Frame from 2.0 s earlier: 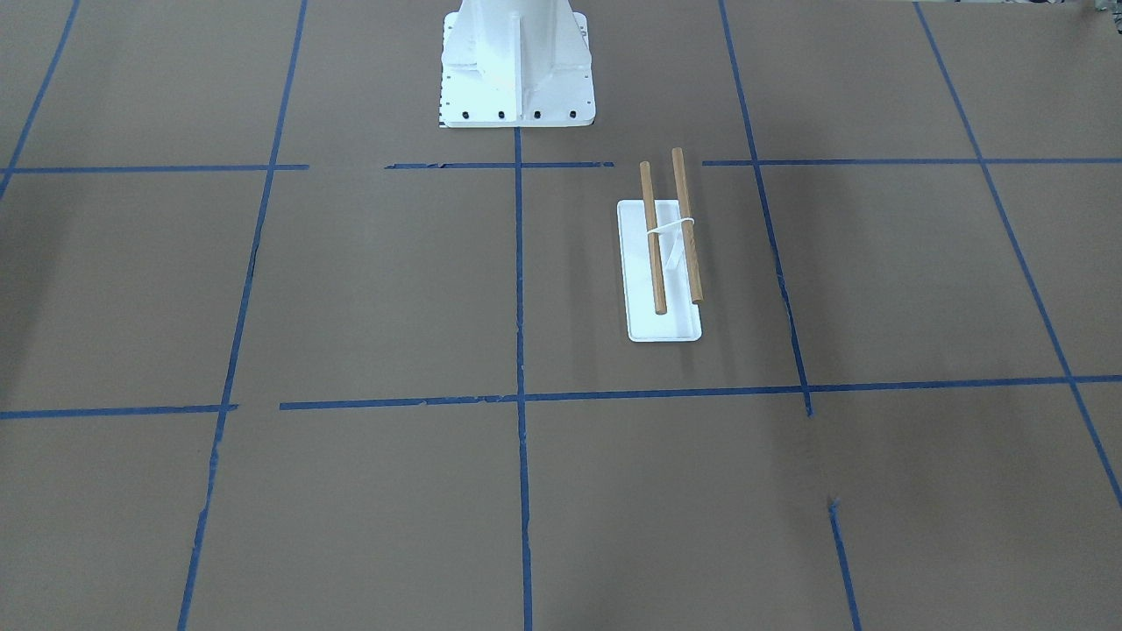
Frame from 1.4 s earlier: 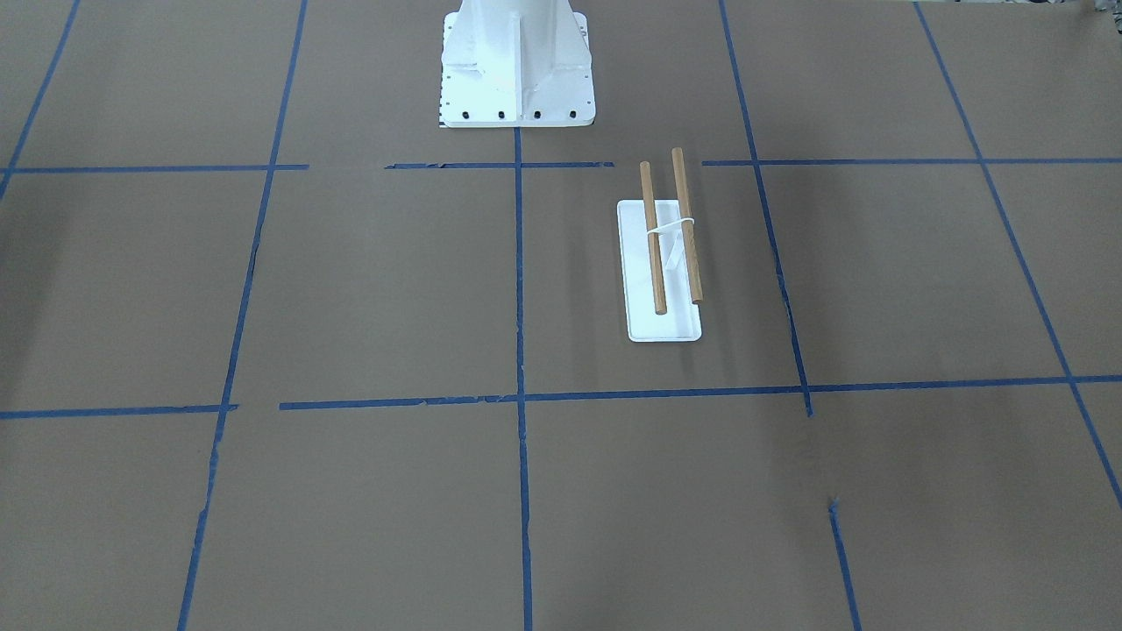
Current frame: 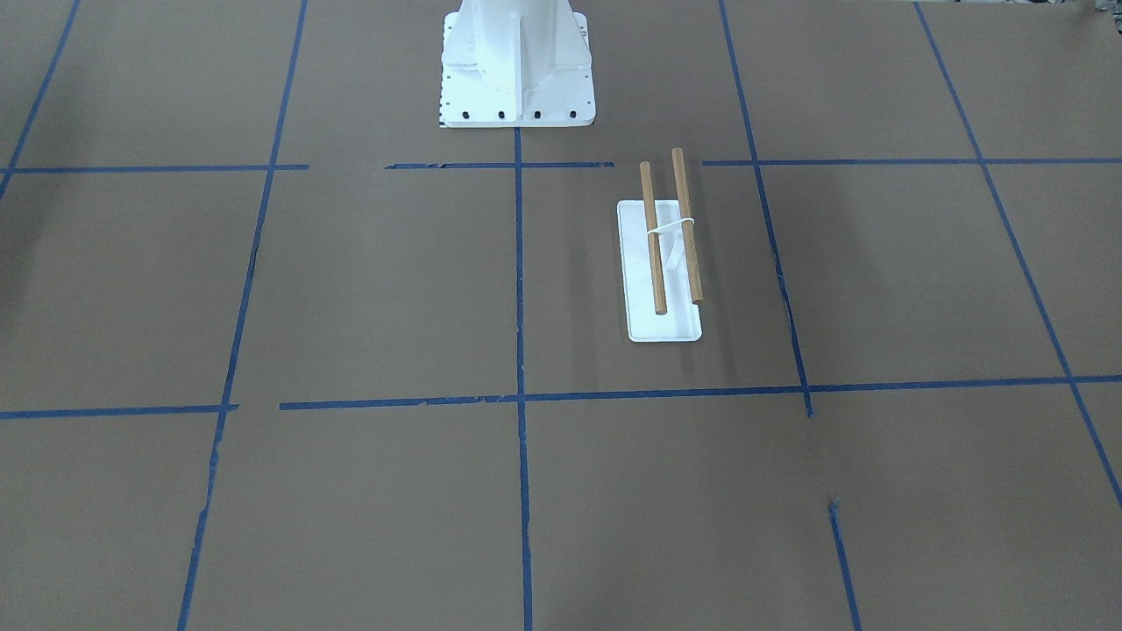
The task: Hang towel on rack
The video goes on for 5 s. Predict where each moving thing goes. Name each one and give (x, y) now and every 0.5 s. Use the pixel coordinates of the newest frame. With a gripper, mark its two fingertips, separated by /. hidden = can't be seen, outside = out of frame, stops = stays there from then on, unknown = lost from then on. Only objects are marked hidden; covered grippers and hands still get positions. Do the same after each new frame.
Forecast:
purple towel: hidden hidden hidden hidden hidden (214, 359) (346, 314) (405, 285) (440, 261) (467, 241) (471, 240)
robot's left gripper: outside outside outside outside outside/(1116, 280) (1044, 335)/(968, 313) (824, 301)/(766, 297) (643, 267)/(594, 274) (589, 245)/(544, 259) (572, 239)/(532, 259) (570, 246)/(532, 267)
robot's right gripper: outside outside outside outside outside (157, 325)/(155, 326) (320, 271)/(318, 272) (412, 232)/(410, 233) (432, 202)/(430, 203) (448, 184)/(446, 186) (456, 172)/(454, 173)

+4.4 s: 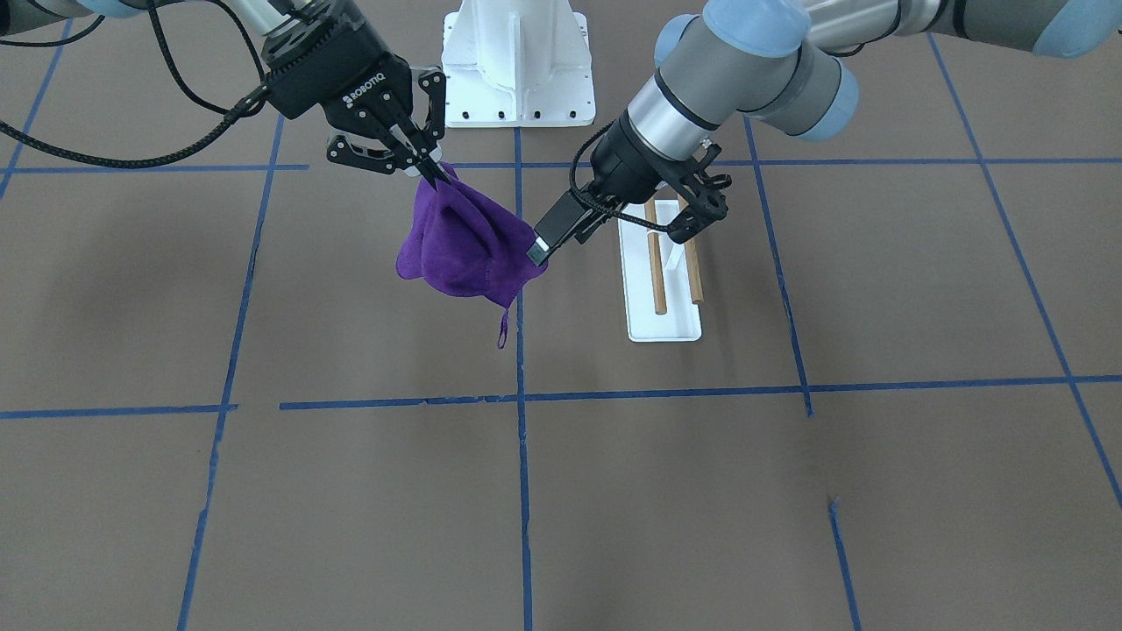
purple towel: (466, 242) (470, 240) (474, 238) (478, 237) (516, 258) (557, 282) (605, 278) (657, 257) stops
robot's left gripper: (575, 240)/(534, 260) (571, 244)/(532, 265) (563, 250)/(531, 267) (541, 255)/(539, 256) (547, 255)/(546, 255) (580, 244)/(580, 244) (662, 240)/(661, 241) (737, 236)/(736, 236) (771, 244)/(770, 244) (820, 251)/(776, 245) (1013, 281)/(944, 261)
robot's right gripper: (446, 186)/(444, 188) (454, 174)/(452, 176) (460, 168)/(458, 170) (457, 174)/(455, 175) (456, 177)/(442, 187) (415, 196)/(347, 223) (316, 241)/(234, 255) (173, 277)/(82, 301) (82, 286)/outside (35, 288)/outside outside

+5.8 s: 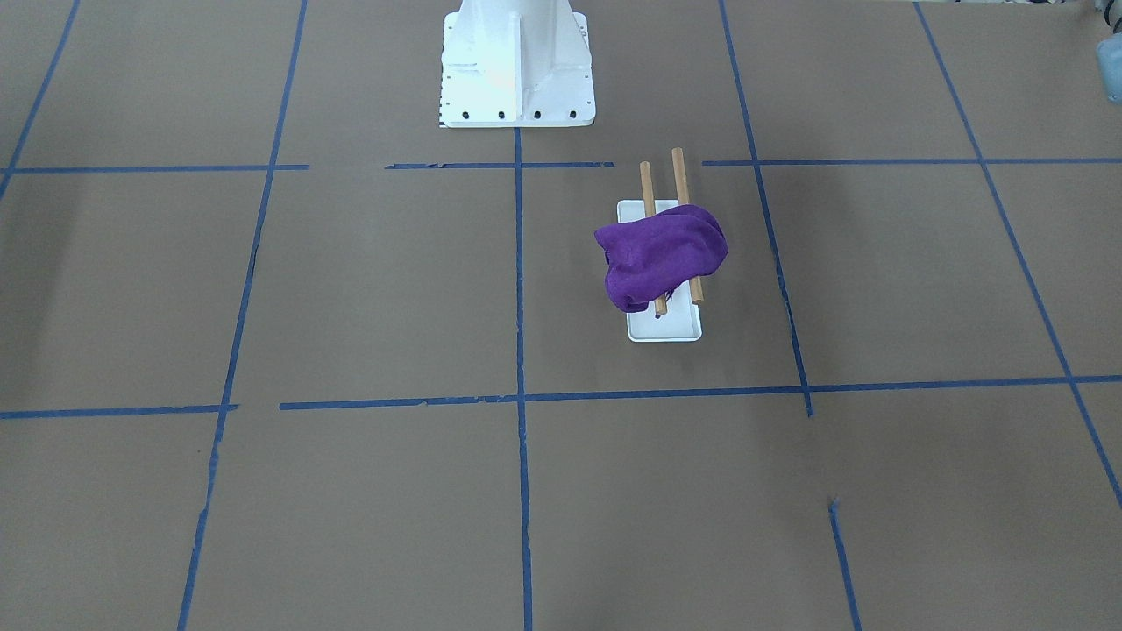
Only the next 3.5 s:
robot's left gripper: outside outside/(1107, 223) outside outside stops

